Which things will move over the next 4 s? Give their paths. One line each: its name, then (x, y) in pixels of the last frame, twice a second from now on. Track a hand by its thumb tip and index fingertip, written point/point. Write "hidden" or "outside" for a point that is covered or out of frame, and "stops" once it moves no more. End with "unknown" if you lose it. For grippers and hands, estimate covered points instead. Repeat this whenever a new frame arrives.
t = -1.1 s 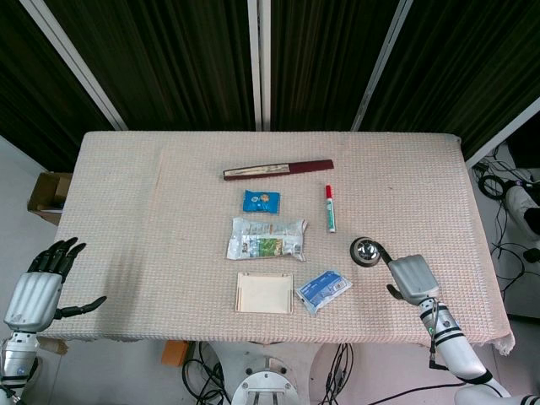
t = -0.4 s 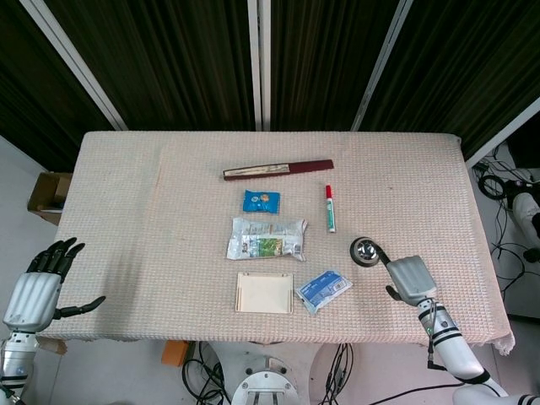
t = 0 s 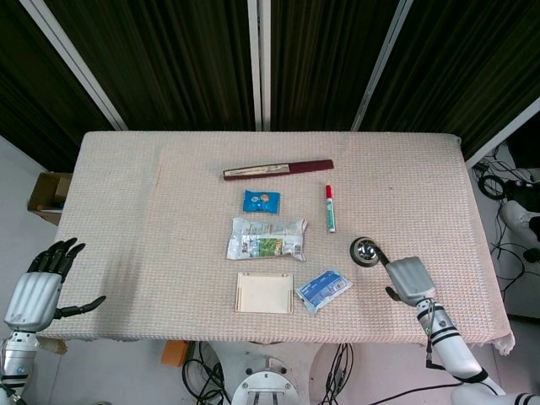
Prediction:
right hand: (386, 288)/(371, 245) (386, 287)/(370, 244) (387, 290)/(372, 246) (387, 287)/(372, 244) (388, 286)/(372, 242) (387, 288)/(371, 245) (385, 287)/(371, 245) (395, 284)/(385, 242) (412, 283)/(407, 237)

